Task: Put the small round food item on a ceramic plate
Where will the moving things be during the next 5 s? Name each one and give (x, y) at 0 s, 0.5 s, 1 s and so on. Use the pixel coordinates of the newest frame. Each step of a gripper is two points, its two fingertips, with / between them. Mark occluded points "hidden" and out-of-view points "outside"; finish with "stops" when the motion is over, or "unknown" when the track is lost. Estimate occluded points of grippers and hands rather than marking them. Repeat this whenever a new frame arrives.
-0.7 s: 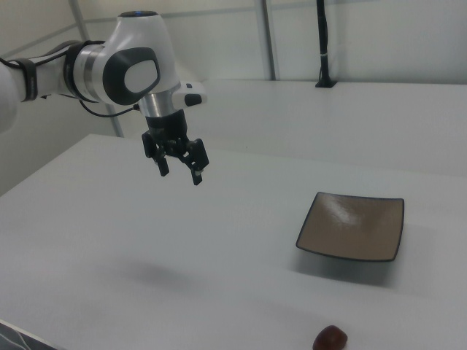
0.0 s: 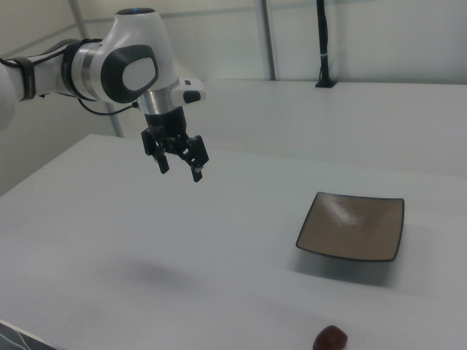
gripper: (200, 180)/(170, 173) (200, 177)/(169, 170) (201, 177)/(170, 170) (203, 176)/(172, 169) (219, 175)/(186, 170) (257, 198)/(218, 198) (302, 237)/(261, 234) (335, 292)/(293, 281) (354, 325)/(311, 310) (357, 349)/(315, 333) outside

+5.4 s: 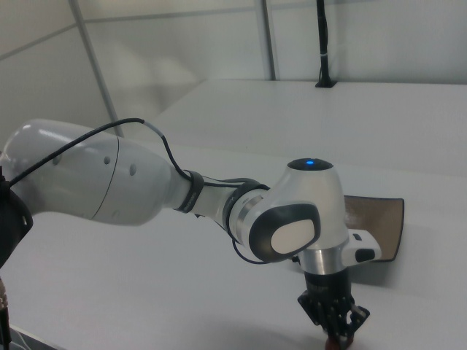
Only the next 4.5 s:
small round dark red food item: (339, 342) (339, 299) (339, 256) (341, 223) (346, 227) (352, 232) (356, 235) stops
gripper: outside/(340, 349) (348, 287)/(343, 285) (339, 233)/(332, 229) (351, 230)/(343, 223) (366, 240)/(342, 219) (369, 240)/(344, 218) (317, 208)/(289, 190) (251, 211)/(223, 197) (221, 206)/(193, 195) (204, 194)/(175, 185)

